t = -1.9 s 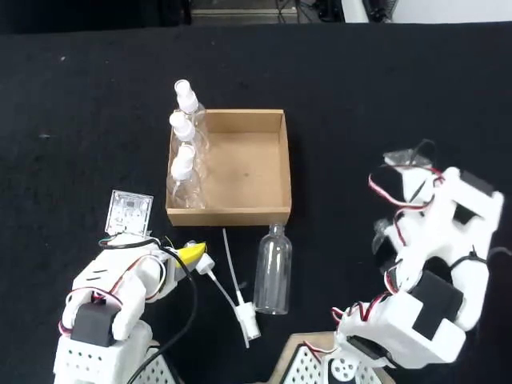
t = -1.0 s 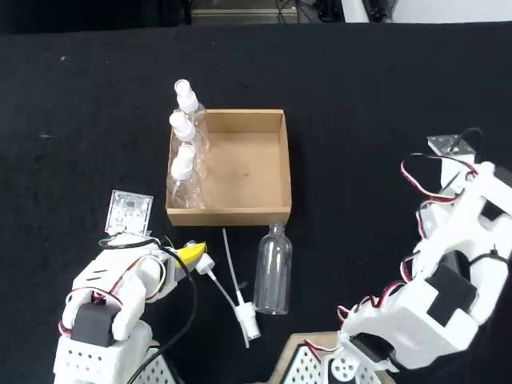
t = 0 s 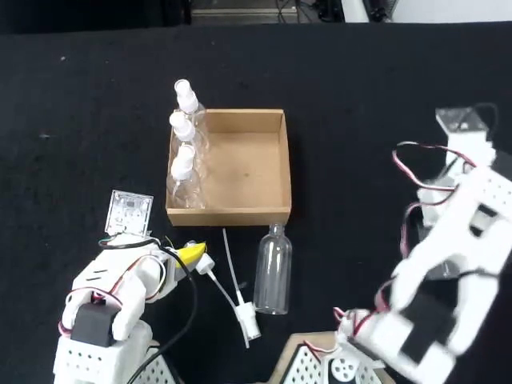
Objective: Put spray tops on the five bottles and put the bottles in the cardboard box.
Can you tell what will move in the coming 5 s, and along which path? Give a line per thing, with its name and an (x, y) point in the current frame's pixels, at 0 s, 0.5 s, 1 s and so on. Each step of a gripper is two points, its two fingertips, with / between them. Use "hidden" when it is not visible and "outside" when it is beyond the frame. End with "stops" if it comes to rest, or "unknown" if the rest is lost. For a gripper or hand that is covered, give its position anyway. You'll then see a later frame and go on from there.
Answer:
clear plastic bottle: (438, 232) (415, 221) (392, 210) (373, 201) stops
white spray top with tube: (214, 282) (214, 282) (214, 282) (214, 282) (214, 282) (214, 282) (212, 283) (196, 286) (187, 288) stops
left gripper: (194, 241)/(206, 244) (190, 239)/(212, 242) (186, 238)/(218, 241) (182, 238)/(223, 240) (181, 243)/(221, 244) (181, 249)/(218, 247) (180, 255)/(214, 248) (178, 257)/(202, 253) (178, 259)/(196, 255) (179, 259)/(200, 255) (181, 260)/(203, 255)
right gripper: (421, 222)/(456, 214) (398, 211)/(433, 204) (375, 200)/(410, 194) (357, 190)/(392, 186) stops

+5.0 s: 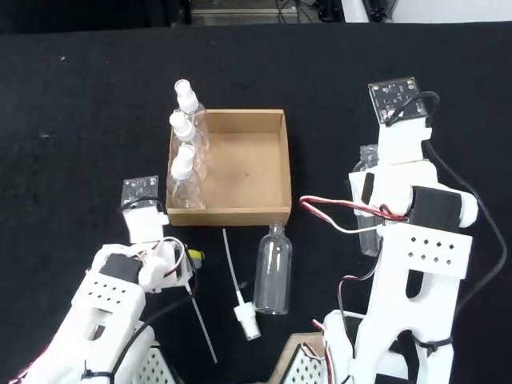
clear plastic bottle: (373, 201) (373, 201) (373, 201) (373, 201) (373, 201) (373, 200) (365, 196) (323, 183) (302, 192) (288, 206) (282, 212)
white spray top with tube: (189, 286) (173, 289) (157, 291) (153, 292) (153, 292) (144, 289) (96, 262) (28, 230) (75, 175) (152, 113) (217, 81)
left gripper: (181, 260)/(203, 255) (156, 252)/(177, 247) (131, 245)/(150, 239) (128, 244)/(148, 238) (132, 247)/(153, 242) (132, 252)/(152, 248) (98, 229)/(118, 223) outside outside (152, 50)/(194, 49) (189, 40)/(235, 41)
right gripper: (357, 190)/(392, 186) (357, 190)/(392, 186) (357, 190)/(392, 186) (357, 190)/(392, 186) (357, 190)/(392, 186) (357, 190)/(392, 185) (348, 186)/(384, 180) (301, 178)/(337, 165) (277, 184)/(313, 167) (260, 193)/(295, 173) (253, 197)/(288, 176)

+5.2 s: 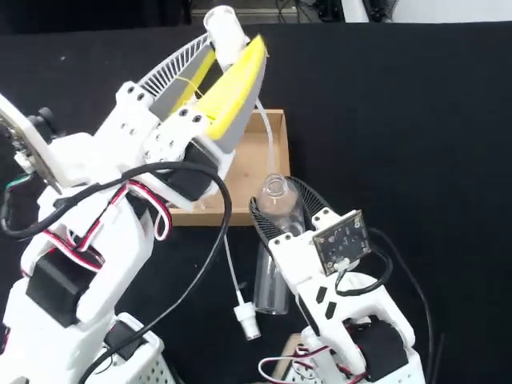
clear plastic bottle: (282, 213) (282, 213) (289, 206) (302, 196) (315, 185) (302, 168) (282, 149) (265, 134) (261, 132) stops
white spray top with tube: (240, 77) (253, 109) (274, 129) (299, 141) (325, 153) (313, 140) (292, 120) (275, 105) (269, 104) (266, 105) (265, 106)
left gripper: (214, 34)/(262, 35) (231, 67)/(272, 72) (197, 95)/(242, 96) (129, 118)/(186, 112) (62, 142)/(130, 129) (64, 164)/(124, 152) (85, 186)/(131, 178) (100, 202)/(135, 197) stops
right gripper: (253, 198)/(288, 177) (253, 198)/(288, 177) (261, 190)/(299, 172) (275, 177)/(318, 165) (289, 165)/(336, 157) (278, 147)/(323, 140) (260, 128)/(301, 121) (245, 113)/(284, 106) (241, 112)/(279, 105) stops

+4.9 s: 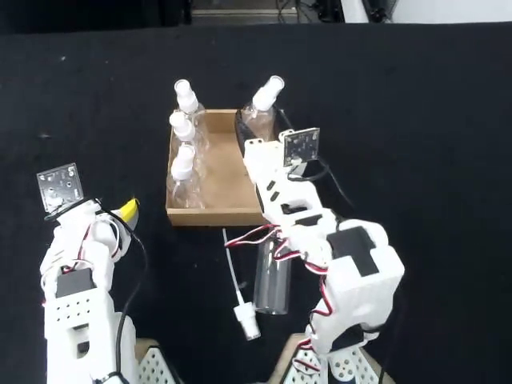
clear plastic bottle: (258, 133) (258, 133) (256, 135) (262, 134) (261, 135) (263, 134) (267, 133) stops
white spray top with tube: (265, 106) (265, 106) (260, 110) (267, 109) (265, 110) (267, 109) (273, 107) stops
right gripper: (238, 110)/(275, 106) (238, 110)/(275, 106) (237, 116)/(272, 110) (243, 111)/(278, 105) (242, 113)/(277, 108) (243, 113)/(279, 107) (248, 112)/(289, 105) (249, 113)/(299, 107) (247, 117)/(302, 110) (245, 121)/(305, 113) (249, 117)/(311, 108)

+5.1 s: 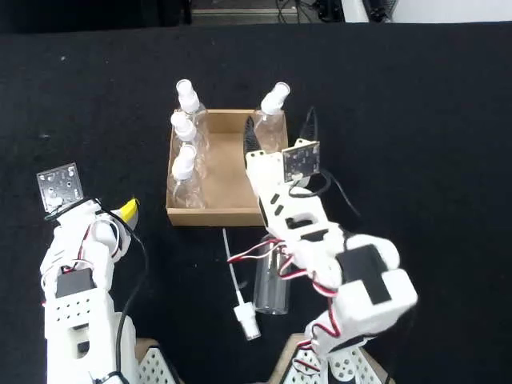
clear plastic bottle: (274, 270) (274, 270) (274, 270) (274, 270) (274, 270) (274, 270) (274, 272) (280, 275) (304, 279) (327, 269) (361, 235)
right gripper: (250, 116)/(313, 106) (261, 130)/(279, 124) (288, 179)/(315, 173) (277, 232)/(307, 222) (260, 246)/(291, 232) (263, 244)/(296, 232) (257, 265)/(294, 253) (260, 274)/(296, 263) (285, 272)/(319, 266) (311, 259)/(346, 254) (345, 231)/(376, 220)

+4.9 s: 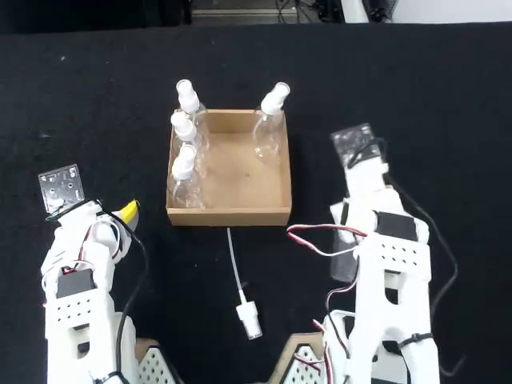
clear plastic bottle: (353, 236) (385, 236) (392, 256) (399, 251) (402, 251) (424, 229) (410, 215) (433, 230) (465, 254) (475, 263) hidden
left gripper: (102, 204)/(137, 200) (102, 204)/(137, 200) (102, 204)/(137, 200) (102, 204)/(137, 200) (102, 204)/(137, 200) (104, 205)/(139, 203) (124, 223)/(155, 233) (176, 285)/(181, 322) (212, 292)/(211, 326) (233, 294)/(234, 326) (240, 297)/(241, 329)
right gripper: (337, 227)/(371, 222) (369, 247)/(393, 220) (373, 260)/(402, 239) (381, 251)/(413, 234) (384, 251)/(416, 234) (406, 221)/(441, 214) (394, 204)/(429, 204) (418, 215)/(453, 222) (452, 239)/(485, 249) (462, 248)/(495, 259) outside

